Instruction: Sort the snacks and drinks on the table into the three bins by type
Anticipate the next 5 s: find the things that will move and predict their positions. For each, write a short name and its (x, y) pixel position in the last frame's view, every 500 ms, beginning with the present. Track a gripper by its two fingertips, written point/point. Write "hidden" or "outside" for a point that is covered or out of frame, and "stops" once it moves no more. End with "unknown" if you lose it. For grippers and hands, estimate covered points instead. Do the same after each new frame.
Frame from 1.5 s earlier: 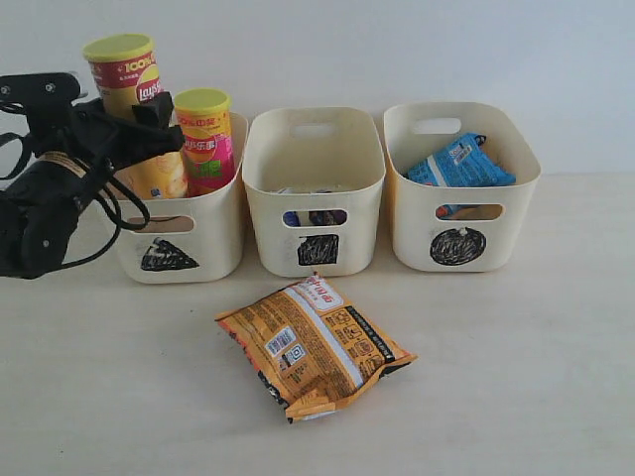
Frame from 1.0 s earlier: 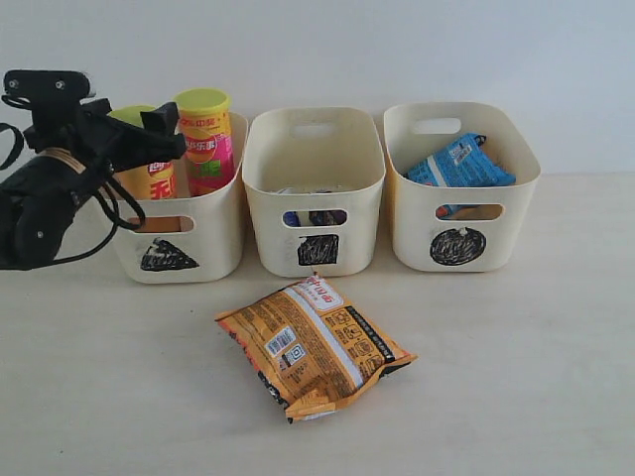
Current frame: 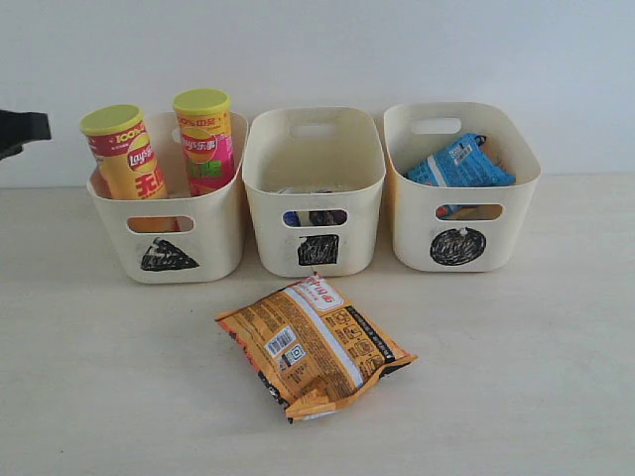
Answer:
orange snack bag: (312, 347) (312, 347) (312, 347) (312, 347) (312, 347) (312, 347) (308, 348) (295, 350) (299, 344) (315, 337) (336, 289)
robot's left gripper: (14, 138)/(18, 137) outside outside stops
robot's right gripper: outside outside (617, 121)/(617, 122) (496, 247)/(497, 247) (382, 337)/(401, 326) (351, 321)/(392, 316) (330, 328)/(366, 328) (306, 336)/(340, 339) (330, 345)/(333, 345) (341, 318)/(341, 318) (349, 264)/(350, 263)

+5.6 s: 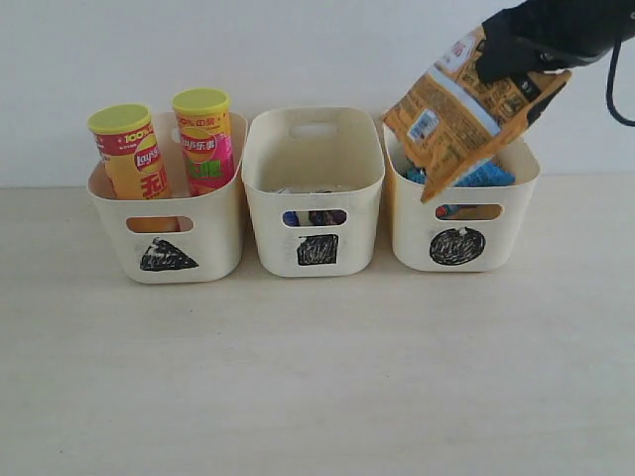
orange snack bag: (470, 106) (486, 113) (463, 162) (449, 178) stops
robot's right gripper: (479, 73)/(480, 73) (503, 58)/(504, 58) (480, 122)/(485, 122) (484, 97)/(501, 94) (598, 165)/(598, 165) outside outside outside outside outside outside

